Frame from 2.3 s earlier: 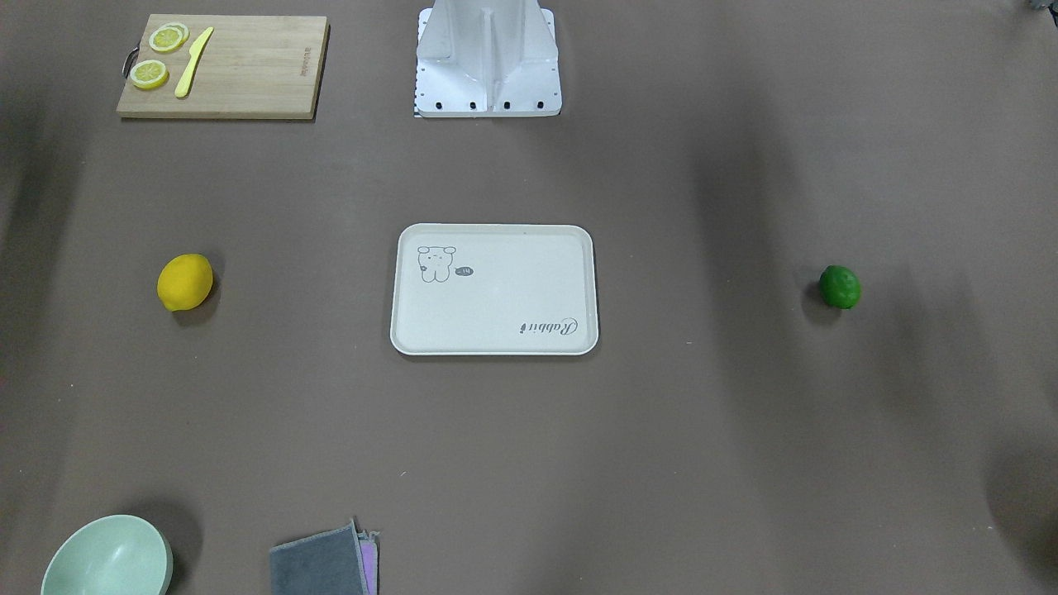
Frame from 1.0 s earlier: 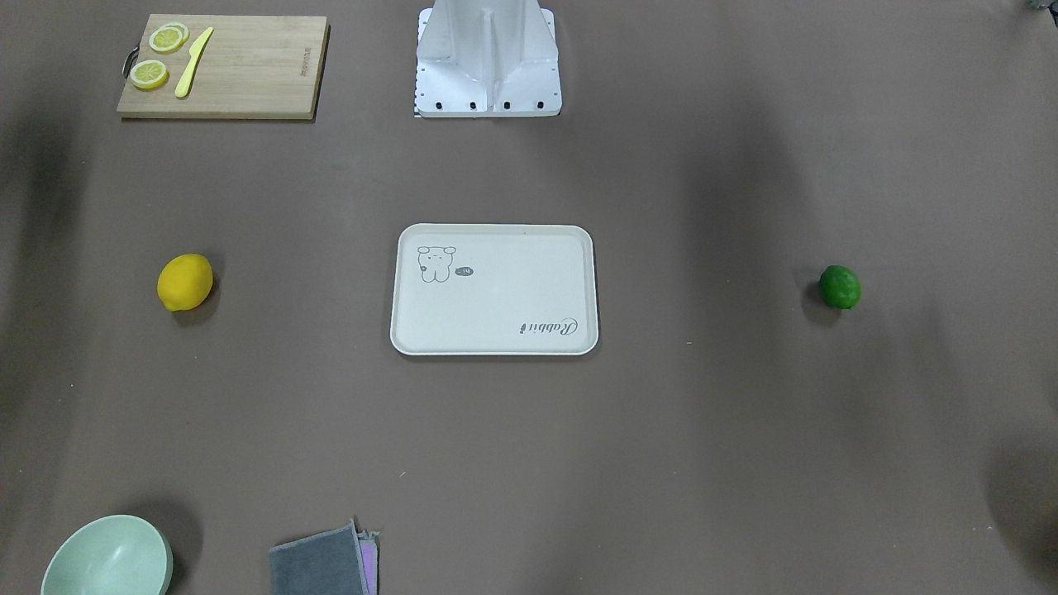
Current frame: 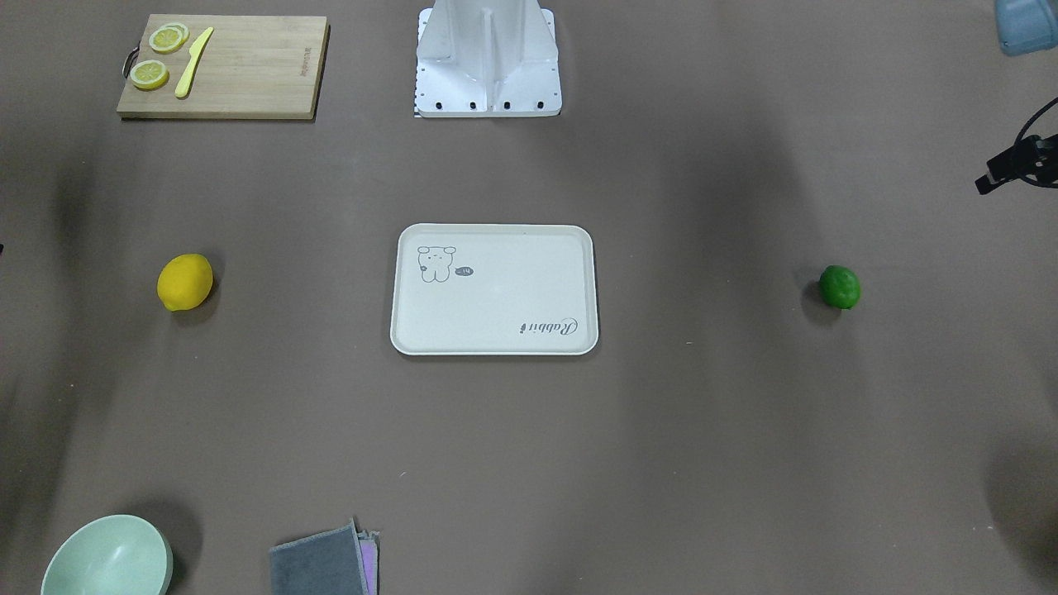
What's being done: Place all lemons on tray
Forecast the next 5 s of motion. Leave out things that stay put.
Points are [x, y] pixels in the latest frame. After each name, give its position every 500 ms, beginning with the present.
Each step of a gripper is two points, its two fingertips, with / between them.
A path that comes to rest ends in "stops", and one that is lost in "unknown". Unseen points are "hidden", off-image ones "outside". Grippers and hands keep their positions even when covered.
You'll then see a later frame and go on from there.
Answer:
yellow lemon: [185, 283] [185, 283] [185, 283] [185, 283] [185, 283] [185, 283] [185, 283] [194, 279] [202, 275] [249, 269] [315, 262]
green lime: [840, 288] [840, 288] [840, 288] [840, 288] [840, 286] [840, 284] [840, 283] [857, 265] [876, 247] [831, 237] [747, 238]
robot's left gripper: [1013, 187]/[959, 195] [942, 214]/[891, 223] [920, 242]/[869, 251] [889, 258]/[839, 266] [876, 274]/[830, 282] [864, 280]/[834, 286] [854, 278]/[829, 283] [872, 255]/[846, 259] [904, 237]/[874, 241] [875, 233]/[841, 237] [730, 230]/[696, 236]
robot's right gripper: [19, 257]/outside [101, 264]/[36, 264] [165, 264]/[103, 265] [190, 275]/[130, 277] [201, 277]/[142, 280] [212, 284]/[154, 287] [214, 288]/[158, 292] [217, 288]/[176, 292] [216, 285]/[175, 289] [290, 274]/[248, 284] [358, 264]/[318, 266]

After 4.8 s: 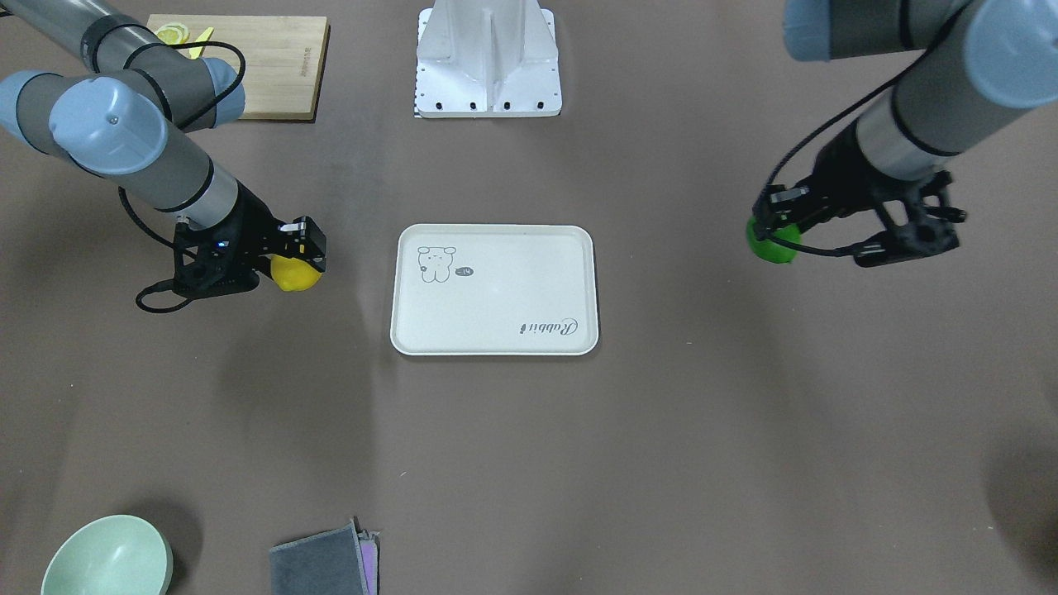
yellow lemon: [296, 264] [342, 260] [389, 255] [424, 253] [426, 260] stops
green lime: [772, 236] [712, 240] [652, 244] [602, 251] [576, 267] [558, 279] [556, 283] stops
robot's left gripper: [793, 229]/[759, 235] [687, 237]/[653, 243] [646, 241]/[614, 248] [614, 245]/[583, 252] [585, 269]/[555, 276] [575, 275]/[546, 282] [571, 279]/[541, 286] [615, 263]/[556, 275] [784, 270]/[720, 275] [1002, 271]/[934, 273] outside
robot's right gripper: [326, 269]/[285, 276] [402, 259]/[362, 259] [442, 254]/[403, 257] [447, 259]/[408, 268] [448, 261]/[408, 270] [445, 263]/[391, 275] [393, 267]/[339, 275] [320, 249]/[267, 250] [244, 207]/[193, 207] [173, 178]/[120, 189] [103, 191]/[41, 210]

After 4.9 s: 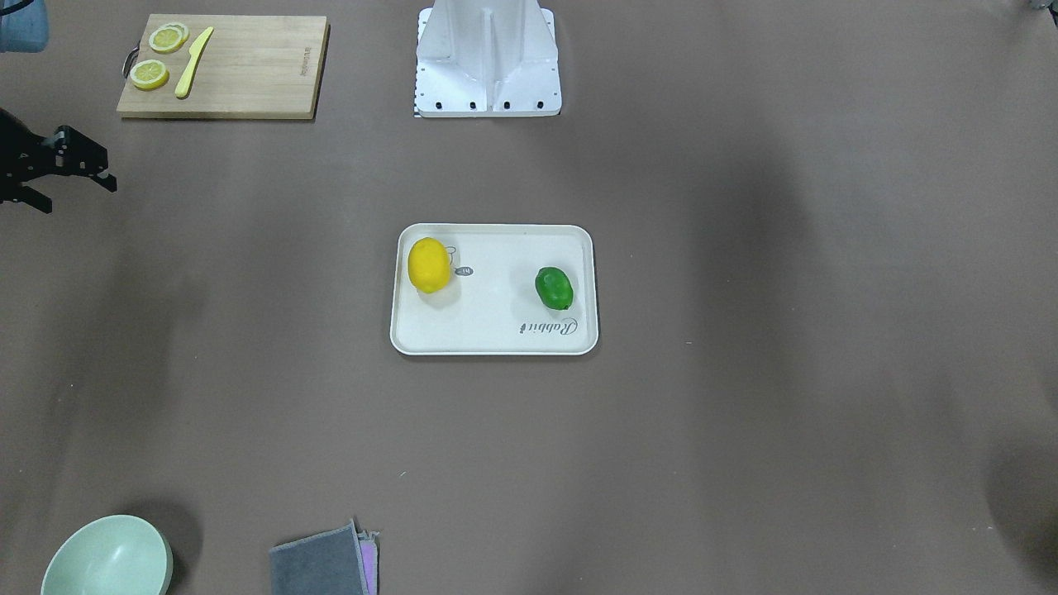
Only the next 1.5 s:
robot's right gripper: [114, 189]/[54, 208] [28, 204]/outside outside outside

